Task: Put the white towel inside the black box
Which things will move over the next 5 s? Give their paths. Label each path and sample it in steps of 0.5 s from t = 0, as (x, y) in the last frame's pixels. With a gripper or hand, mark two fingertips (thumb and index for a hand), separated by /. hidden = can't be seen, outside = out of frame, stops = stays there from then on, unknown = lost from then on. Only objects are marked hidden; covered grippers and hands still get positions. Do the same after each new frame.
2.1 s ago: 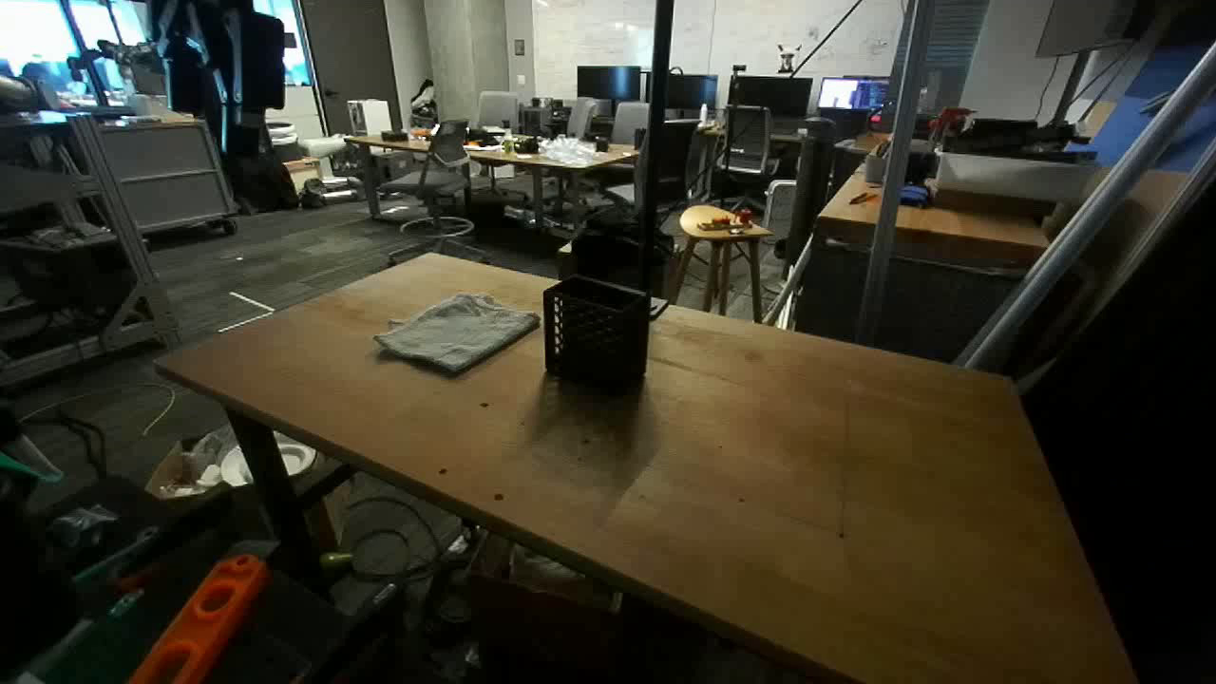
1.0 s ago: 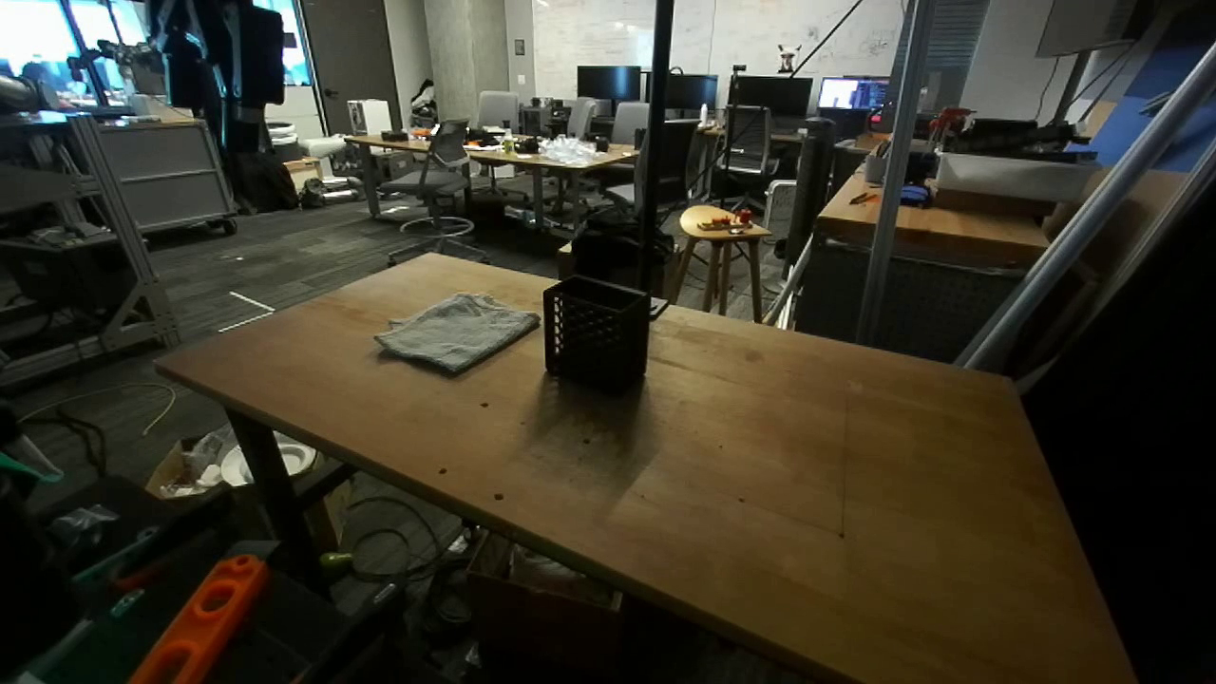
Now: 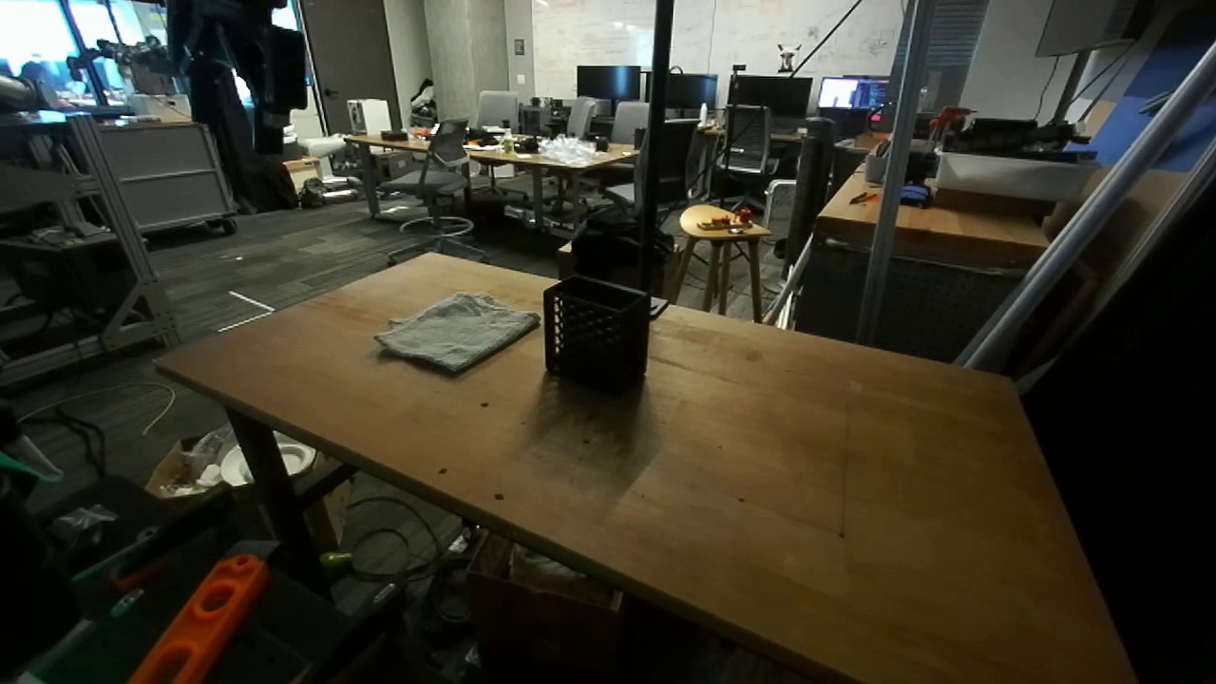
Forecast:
white towel: (456, 332) (456, 332) (456, 332) (456, 332) (456, 332) (456, 332) (456, 332) (456, 332) (457, 332) (469, 329) (483, 318)
gripper: (271, 154)/(212, 126) (328, 150)/(263, 135) (396, 138)/(329, 135) (443, 154)/(379, 154) (473, 197)/(415, 198) (502, 236)/(448, 237) (525, 270)/(474, 272) (524, 306)/(475, 308) (526, 325)/(479, 326) (519, 326)/(498, 326) (512, 318)/(511, 318)

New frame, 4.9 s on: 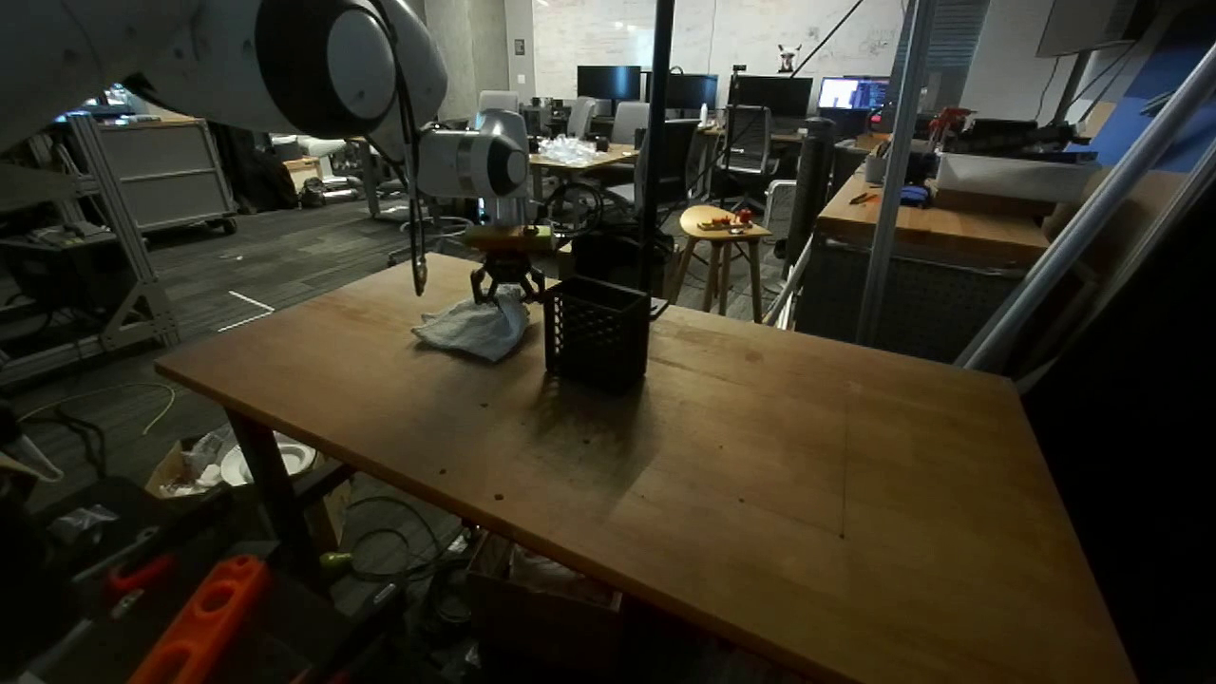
white towel: (477, 327) (499, 292) (489, 217) (491, 201) (520, 216) (549, 237) (568, 258) (567, 288) (562, 313) stops
gripper: (514, 323)/(508, 323) (509, 279)/(509, 279) (495, 190)/(495, 190) (496, 156)/(496, 156) (528, 180)/(528, 180) (572, 203)/(572, 203) (588, 230)/(588, 230) (566, 270)/(566, 270) (550, 306)/(550, 306) (551, 304)/(551, 304) (561, 300)/(561, 300)

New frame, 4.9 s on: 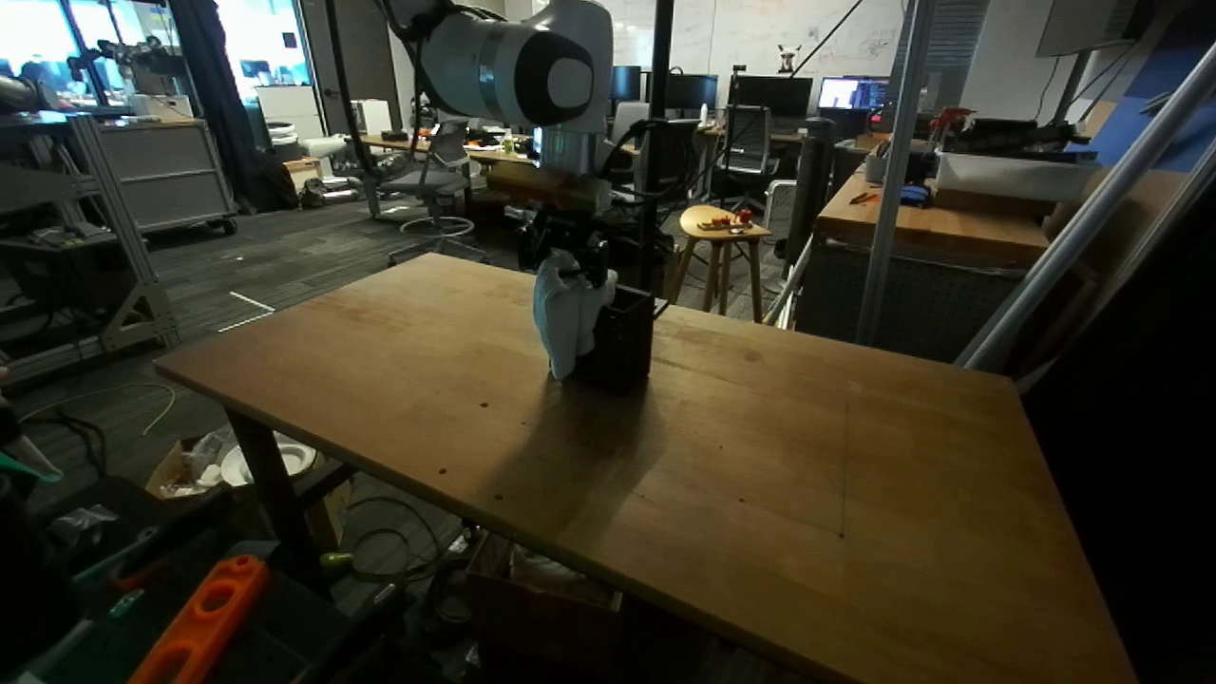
human hand: outside (5, 366)/(24, 369) (19, 386)/(49, 374) (23, 407)/(55, 399) outside outside outside outside outside outside outside
gripper: (559, 300)/(559, 300) (573, 297)/(573, 297) (582, 290)/(582, 290) (581, 304)/(581, 304) (576, 307)/(576, 307) (584, 304)/(557, 297) (533, 247)/(473, 234) (466, 214)/(428, 207) (450, 221)/(448, 221) (481, 242)/(480, 242) (517, 255)/(517, 255)

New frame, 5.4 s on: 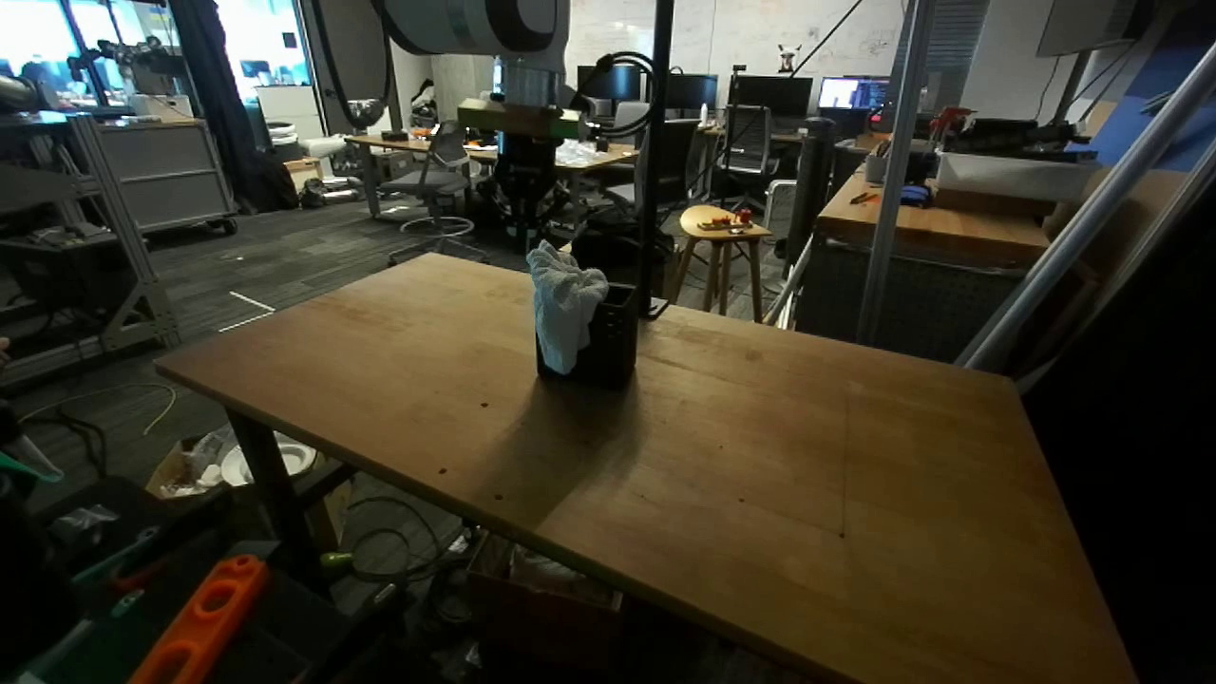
white towel: (564, 304) (566, 308) (584, 318) (592, 317) (594, 309) (573, 308) (555, 313) (553, 321) (557, 331) stops
black perforated box: (585, 331) (585, 331) (589, 334) (593, 334) (598, 333) (577, 329) (557, 329) stops
human hand: outside (6, 374)/(30, 365) (14, 384)/(44, 371) (36, 386)/(76, 371) (22, 416)/(55, 405) outside outside outside outside outside outside
gripper: (524, 257)/(523, 257) (549, 276)/(549, 276) (572, 290)/(572, 290) (580, 292)/(579, 292) (589, 299)/(589, 298) (561, 328)/(561, 328) (528, 345)/(528, 345) (539, 323)/(538, 323) (539, 248)/(538, 248) (529, 242)/(528, 242) (540, 237)/(539, 237)

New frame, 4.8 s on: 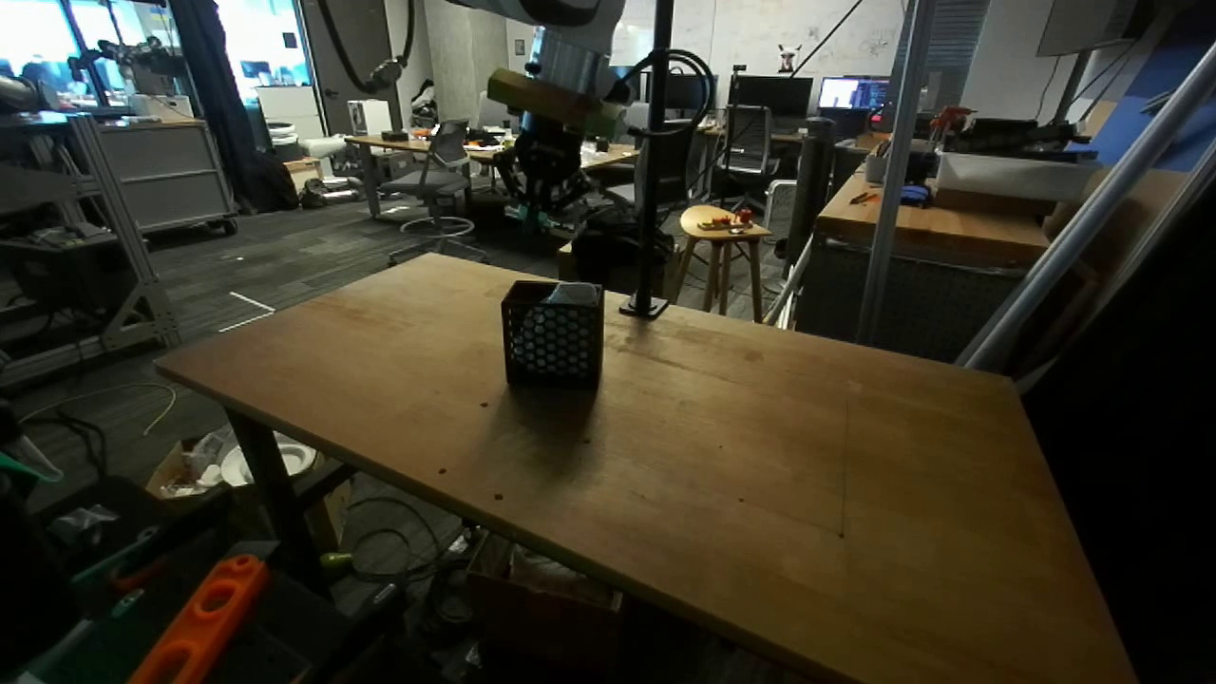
white towel: (557, 331) (557, 331) (557, 331) (556, 332) (549, 332) (538, 331) (526, 332) (517, 336) (507, 340) stops
black perforated box: (553, 334) (553, 334) (553, 334) (553, 334) (547, 332) (536, 330) (524, 329) (515, 333) (505, 338) stops
gripper: (531, 239)/(530, 239) (557, 247)/(556, 247) (581, 273)/(580, 273) (593, 302)/(592, 302) (573, 318)/(573, 318) (545, 316)/(545, 316) (541, 321)/(541, 320) (512, 332)/(511, 332) (512, 332)/(511, 332) (529, 287)/(529, 287) (521, 272)/(520, 272)

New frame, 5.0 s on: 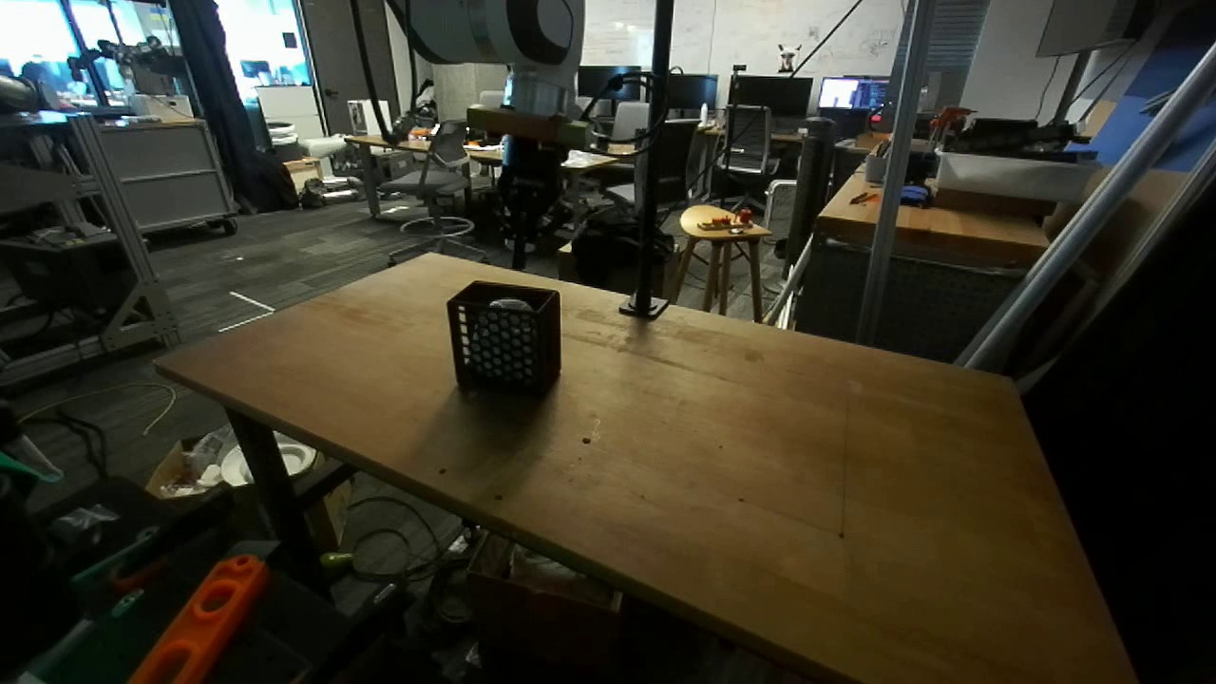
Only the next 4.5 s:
gripper: (521, 272)/(520, 272) (512, 274)/(512, 274) (512, 282)/(511, 282) (508, 283)/(508, 283) (509, 292)/(508, 292) (515, 315)/(514, 315) (494, 339)/(493, 339) (485, 345)/(485, 345) (488, 343)/(487, 343) (480, 321)/(480, 320)

